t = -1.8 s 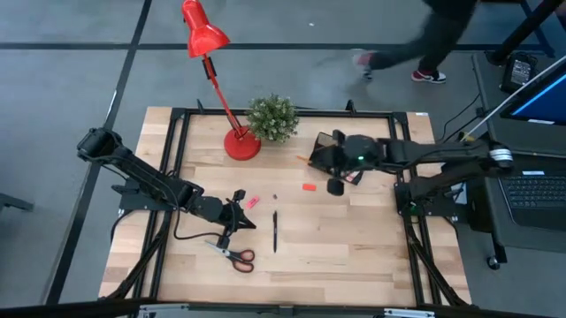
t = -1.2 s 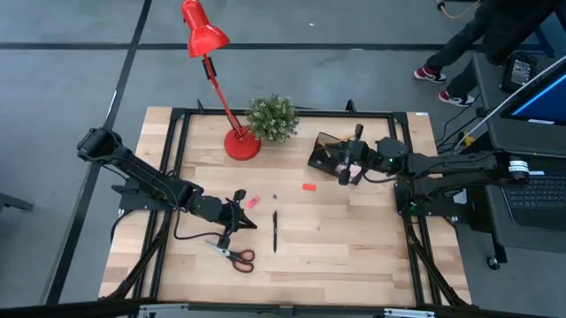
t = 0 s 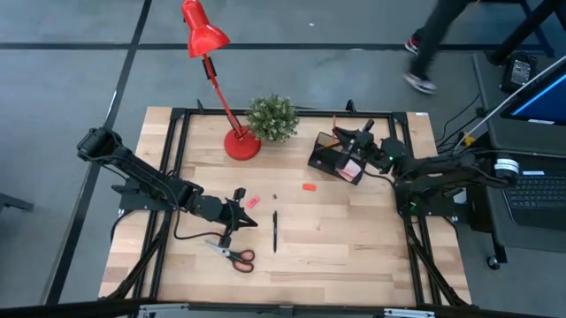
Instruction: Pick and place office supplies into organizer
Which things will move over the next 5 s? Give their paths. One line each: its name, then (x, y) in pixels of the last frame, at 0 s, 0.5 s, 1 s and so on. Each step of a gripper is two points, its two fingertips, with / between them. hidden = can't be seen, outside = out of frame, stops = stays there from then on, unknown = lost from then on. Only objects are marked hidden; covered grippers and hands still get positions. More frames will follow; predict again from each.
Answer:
orange pencil: (334, 132) (328, 133) (325, 136) (324, 138) (323, 139) stops
robot's right gripper: (333, 129)/(334, 128) (327, 130)/(327, 129) (324, 133)/(325, 132) (323, 134)/(324, 133) (322, 133)/(324, 131) (323, 131)/(326, 128) (310, 138)/(313, 133) (298, 161)/(298, 160) (310, 186)/(310, 185) (311, 194)/(311, 190) (310, 194)/(311, 184)

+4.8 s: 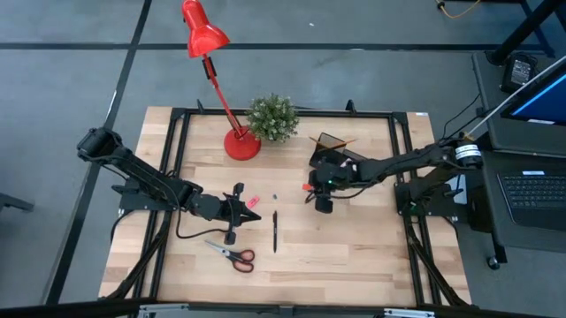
robot's right gripper: (308, 192)/(309, 184) (307, 194)/(308, 182) (308, 191)/(308, 178) (309, 194)/(310, 183) (309, 194)/(310, 184) (309, 191)/(309, 185) (309, 190)/(309, 186) (309, 187)/(310, 183) (317, 172)/(318, 168) (321, 166)/(322, 161) (327, 163)/(328, 159)

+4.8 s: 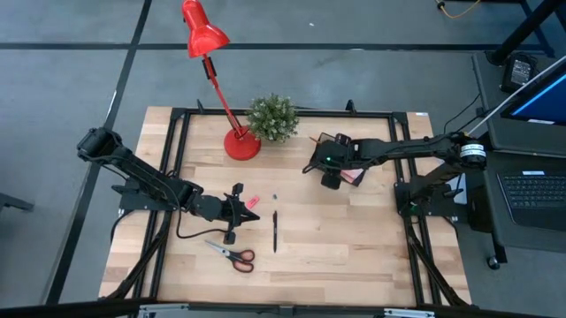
robot's right gripper: (325, 163)/(326, 159) (325, 162)/(327, 158) (325, 163)/(327, 159) (325, 164)/(326, 160) (324, 166)/(326, 162) (325, 165)/(327, 159) (326, 161)/(328, 156) (317, 155)/(317, 154) (313, 160)/(313, 159) (307, 189)/(307, 188) (328, 199)/(329, 197)

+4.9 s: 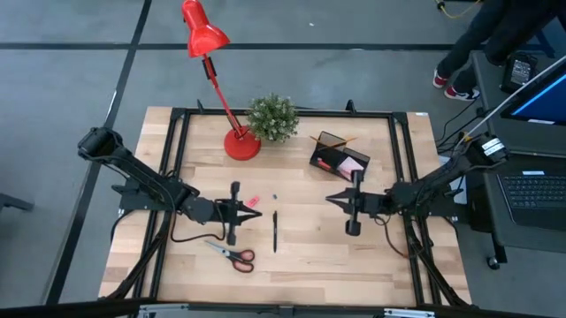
robot's left gripper: (262, 214)/(262, 214) (262, 214)/(262, 214) (263, 212)/(263, 212) (263, 202)/(263, 202) (260, 196)/(260, 196) (255, 196)/(255, 196) (255, 200)/(255, 200) (255, 203)/(257, 206) stops

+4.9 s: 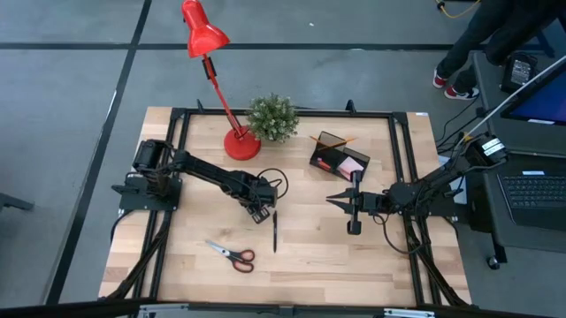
pink eraser: hidden hidden hidden hidden (278, 195) (292, 187) (304, 177) (317, 167) (322, 162) stops
robot's left gripper: (251, 201)/(255, 207) (252, 203)/(253, 206) (253, 204)/(254, 208) (263, 201)/(263, 204) (279, 194)/(279, 198) (293, 187)/(292, 191) (305, 183)/(305, 187) (318, 169)/(318, 173) (321, 164)/(321, 167) (324, 157)/(325, 160) (320, 156)/(320, 160)

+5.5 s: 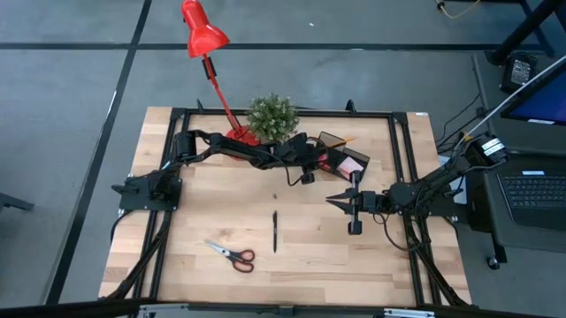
robot's left gripper: (321, 155)/(322, 161) (324, 156)/(325, 163) (305, 175)/(304, 180) (287, 197)/(287, 198) (280, 216)/(280, 217) (281, 233)/(281, 233) (286, 238)/(287, 238) (272, 231)/(273, 231) (271, 229)/(274, 230) (268, 232)/(274, 235) (277, 230)/(284, 233)

